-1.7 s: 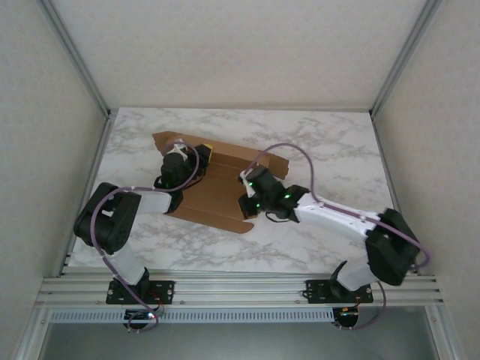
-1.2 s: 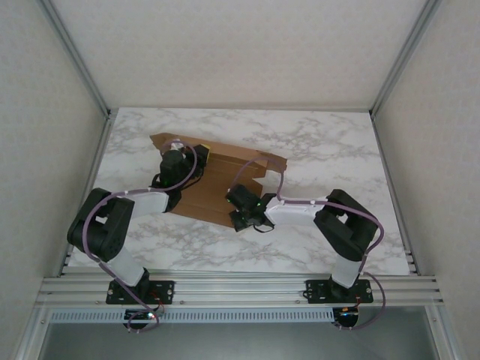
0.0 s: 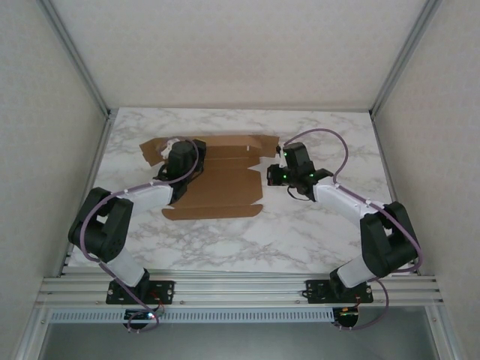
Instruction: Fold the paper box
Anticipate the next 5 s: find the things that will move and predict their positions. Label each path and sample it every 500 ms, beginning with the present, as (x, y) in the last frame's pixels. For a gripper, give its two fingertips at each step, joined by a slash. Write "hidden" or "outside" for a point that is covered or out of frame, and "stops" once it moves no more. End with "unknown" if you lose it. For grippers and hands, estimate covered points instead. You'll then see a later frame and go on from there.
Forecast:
robot's right gripper: (269, 173)/(269, 173) (270, 170)/(270, 170) (266, 163)/(266, 163) (255, 156)/(255, 156) (241, 159)/(241, 159) (255, 157)/(255, 157) (265, 143)/(265, 143) (252, 146)/(252, 146) (265, 142)/(265, 142) (296, 122)/(296, 122) (274, 142)/(274, 142)

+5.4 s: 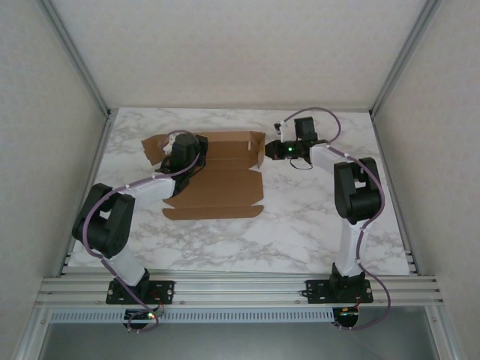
brown cardboard box: (210, 173) (210, 173) (210, 173) (209, 173) (209, 173) (210, 173) (209, 173) (204, 174) (200, 178) (198, 179) (202, 179)
robot's right gripper: (263, 151)/(263, 151) (254, 156)/(256, 156) (257, 152)/(261, 149) (247, 156)/(250, 154) (246, 159)/(247, 157) (282, 122)/(282, 122) (266, 148)/(272, 144) (258, 153)/(264, 148) (252, 154)/(257, 148) (246, 155)/(253, 148) (238, 157)/(251, 146)

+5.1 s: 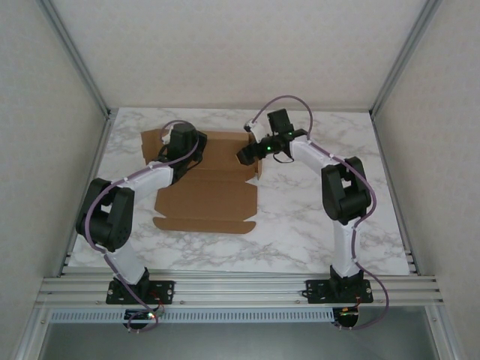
brown cardboard box: (203, 179) (206, 179) (205, 180) (204, 180) (203, 180) (203, 179) (206, 176) (209, 174) (211, 173) (214, 168) (215, 166)
robot's left gripper: (203, 136)/(203, 136) (204, 136)/(204, 136) (205, 136)/(205, 136) (205, 136)/(205, 136) (205, 136)/(205, 136) (206, 136)/(206, 136) (207, 139)/(207, 139) (207, 140)/(207, 140) (208, 137)/(208, 137) (208, 138)/(208, 137) (212, 132)/(212, 132)
robot's right gripper: (238, 157)/(251, 147) (251, 146)/(262, 142) (250, 152)/(257, 151) (246, 153)/(253, 153) (246, 154)/(253, 154) (248, 159)/(252, 159) (252, 167)/(256, 165) (257, 167)/(264, 164) (253, 162)/(265, 156) (252, 157)/(263, 151) (247, 150)/(259, 143)

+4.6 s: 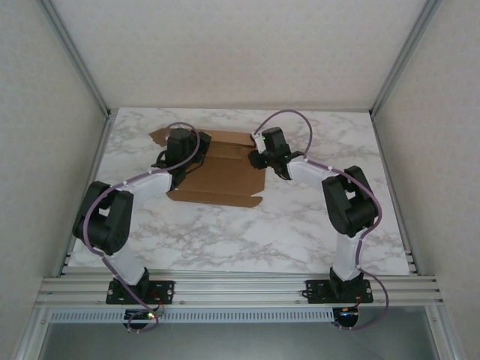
robot's right gripper: (253, 156)/(262, 151) (247, 149)/(259, 142) (252, 142)/(258, 139) (252, 142)/(261, 137) (258, 138)/(260, 137) (259, 136)/(261, 135) (256, 143)/(265, 141) (255, 145)/(265, 142) (258, 157)/(281, 151) (262, 151)/(280, 145) (261, 150)/(271, 146)

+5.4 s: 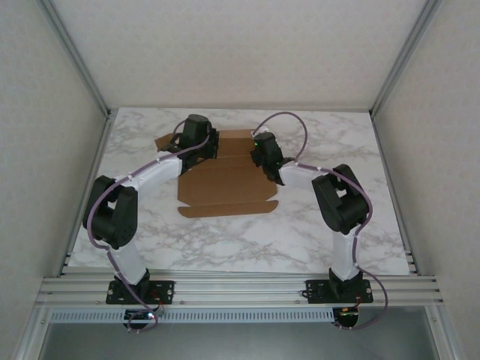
brown cardboard box: (223, 172) (223, 171) (220, 171) (220, 171) (220, 171) (219, 173) (218, 175) (225, 175) (235, 174) (244, 175) (247, 175)
robot's left gripper: (217, 137)/(217, 137) (216, 136)/(216, 136) (215, 137)/(215, 137) (216, 143)/(216, 137) (216, 150)/(217, 137) (202, 160)/(206, 143) (196, 151)/(203, 137) (175, 142)/(185, 131) (157, 138)/(169, 128) (185, 136)/(197, 128) (201, 143)/(211, 136)
robot's right gripper: (263, 148)/(265, 147) (261, 146)/(265, 145) (256, 150)/(279, 144) (264, 129)/(286, 128) (268, 133)/(289, 134) (267, 132)/(287, 137) (258, 164)/(276, 161) (255, 155)/(267, 152) (267, 152)/(271, 151) (283, 151)/(290, 149) (280, 152)/(290, 149)

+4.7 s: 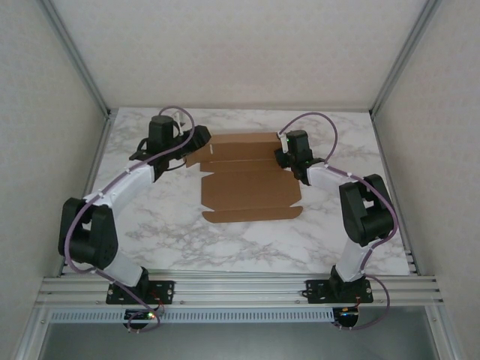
robot's left gripper: (197, 140)/(208, 133) (204, 141)/(213, 134) (210, 139)/(215, 133) (215, 137)/(217, 135) (209, 146)/(215, 138) (192, 157)/(197, 152) (196, 158)/(203, 150) (196, 171)/(203, 162) (198, 167)/(206, 159) (195, 168)/(205, 160) (206, 166)/(215, 159)

